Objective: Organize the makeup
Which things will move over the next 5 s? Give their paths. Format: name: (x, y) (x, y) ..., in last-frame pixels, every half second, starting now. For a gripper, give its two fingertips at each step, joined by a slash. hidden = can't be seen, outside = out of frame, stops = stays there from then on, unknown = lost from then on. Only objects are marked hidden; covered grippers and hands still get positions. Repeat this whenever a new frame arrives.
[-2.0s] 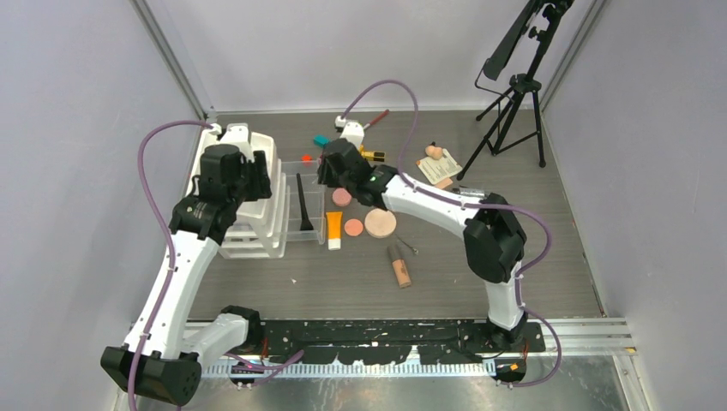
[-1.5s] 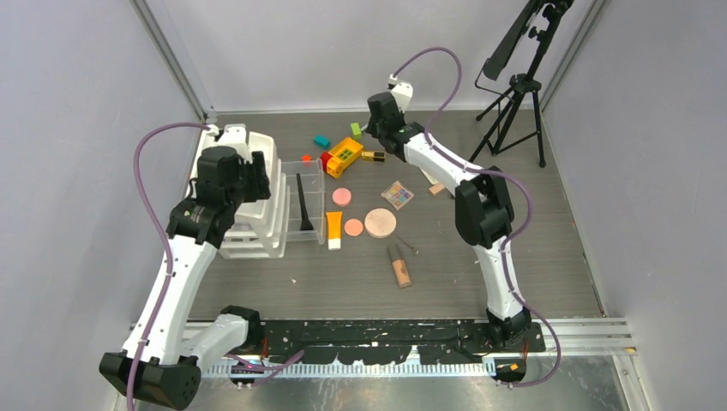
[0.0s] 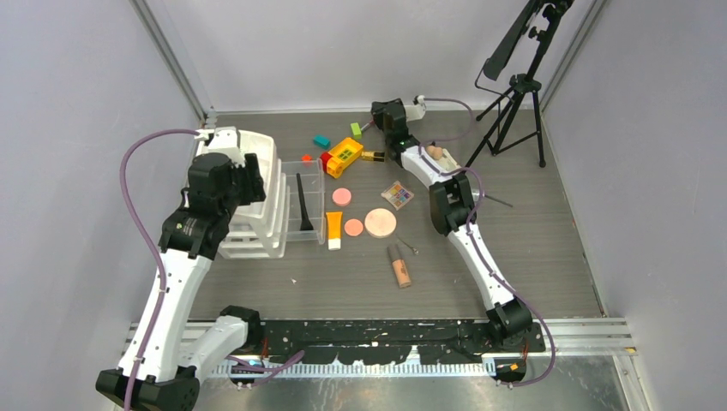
red lip gloss with silver cap: (375, 120) (375, 120) (375, 120) (375, 120) (375, 120) (375, 121) (375, 122) hidden hidden (427, 146) (427, 146)
robot's right gripper: (372, 105)/(375, 109) (373, 112)/(374, 116) (375, 114)/(376, 117) (385, 121)/(387, 124) (392, 107)/(395, 110) (369, 98)/(371, 102) (367, 113)/(369, 117) (379, 124)/(382, 128) (389, 109)/(393, 113) (415, 117)/(425, 124) (427, 133)/(438, 137)

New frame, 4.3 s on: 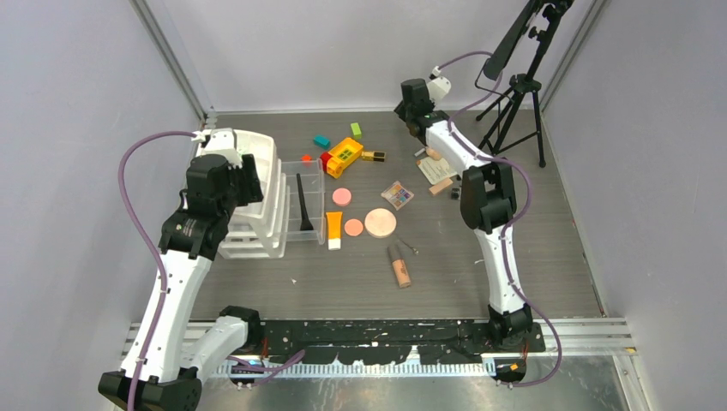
red lip gloss with silver cap: (427, 146) (427, 146) (427, 146) (423, 144) (419, 142) (418, 142) (420, 146) (418, 152) (410, 159) (402, 167) (354, 168)
beige makeup sponge: (434, 151) (434, 151) (434, 151) (436, 156) (439, 160) (447, 160) (457, 158) hidden hidden hidden (462, 153)
robot's right gripper: (404, 107)/(413, 113) (425, 131)/(436, 136) (430, 135)/(441, 140) (432, 141)/(437, 143) (428, 136)/(428, 136) (426, 138)/(428, 139) (423, 144)/(428, 146) (421, 150)/(426, 151) (409, 157)/(413, 157) (404, 166)/(407, 167) (354, 157)/(358, 158)

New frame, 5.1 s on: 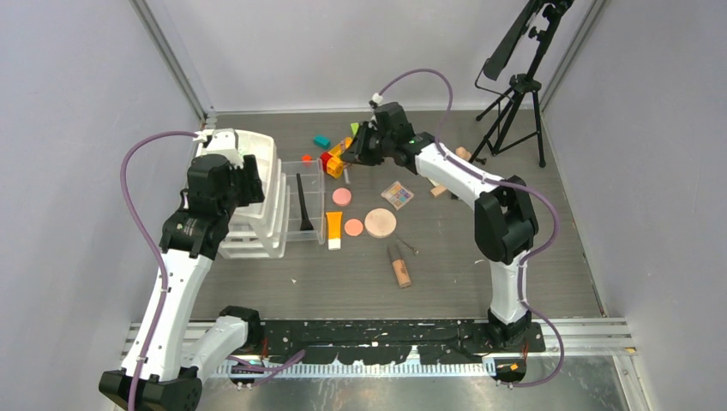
red lip gloss with silver cap: (345, 168) (313, 197) (308, 201) (302, 201) (307, 203) (323, 213) (349, 220) (360, 220) (365, 221) (370, 223) (370, 228)
robot's right gripper: (343, 159)/(346, 160) (306, 187)/(310, 188) (305, 194)/(308, 194) (300, 199)/(302, 197) (307, 205)/(308, 202) (326, 214)/(326, 210) (352, 222)/(353, 217) (358, 222)/(359, 217) (359, 213)/(361, 209) (369, 218)/(373, 217) (366, 223)/(370, 222)

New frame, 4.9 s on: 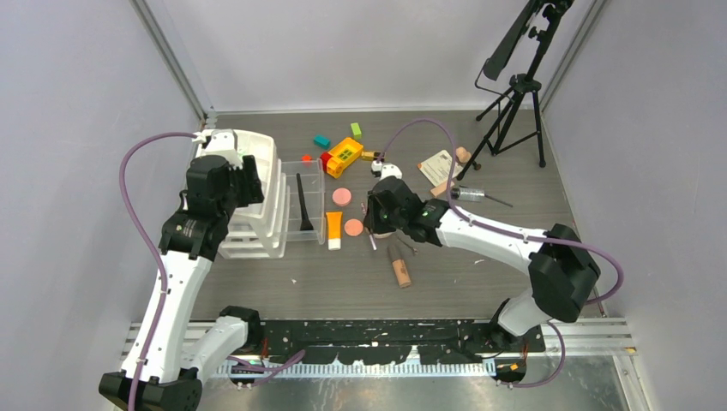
red lip gloss with silver cap: (369, 227) (373, 234) (396, 238) (413, 254) (410, 262) stops
large round peach powder puff: (381, 223) (381, 223) (381, 223) (381, 223) (381, 223) (381, 223) (381, 223) (381, 223) (381, 223) (381, 218) (383, 205)
robot's right gripper: (366, 223)/(370, 222) (370, 229)/(374, 228) (392, 229)/(397, 228) (411, 250)/(416, 249) (406, 260)/(412, 258) (406, 259)/(419, 255) (403, 230)/(420, 226) (398, 212)/(413, 211) (391, 216)/(401, 216) (392, 220)/(396, 220) (397, 210)/(398, 210)

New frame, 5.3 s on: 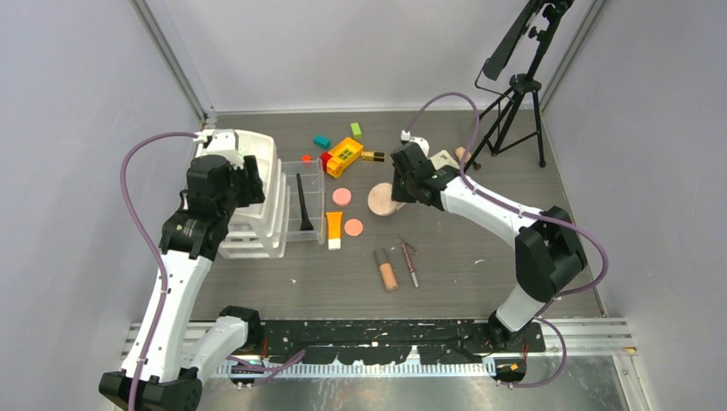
large round peach powder puff: (384, 199) (340, 178) (309, 181) (299, 188) (298, 190) stops
robot's right gripper: (395, 195)/(396, 195) (350, 161)/(351, 161) (323, 179)/(323, 179) (301, 186)/(313, 184) (331, 177)/(349, 172) (355, 207)/(375, 202) (351, 230)/(375, 224) (347, 232)/(370, 226) (353, 228)/(359, 226) (361, 224)/(361, 224) (358, 192)/(358, 192)

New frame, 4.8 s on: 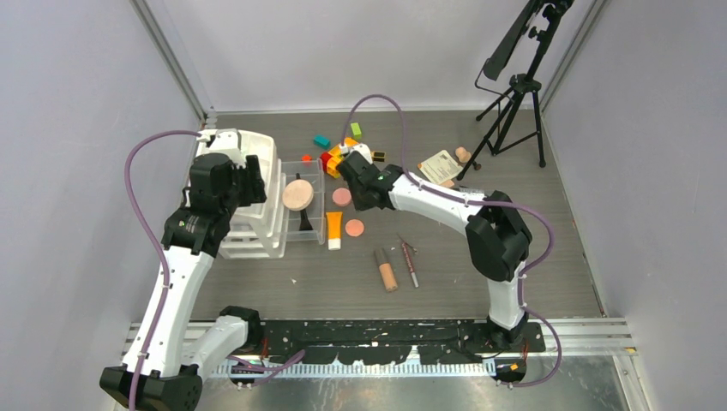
small round coral puff: (353, 227) (353, 227) (353, 227) (354, 227) (354, 226) (352, 203) (342, 183) (307, 197) (301, 210) stops
robot's right gripper: (364, 203)/(364, 203) (355, 195)/(360, 193) (362, 224)/(373, 221) (360, 231)/(371, 228) (362, 228)/(365, 228) (372, 222)/(372, 222) (350, 181)/(350, 181) (312, 202)/(325, 196) (369, 182)/(385, 178) (435, 203)/(450, 205) (478, 179)/(491, 187)

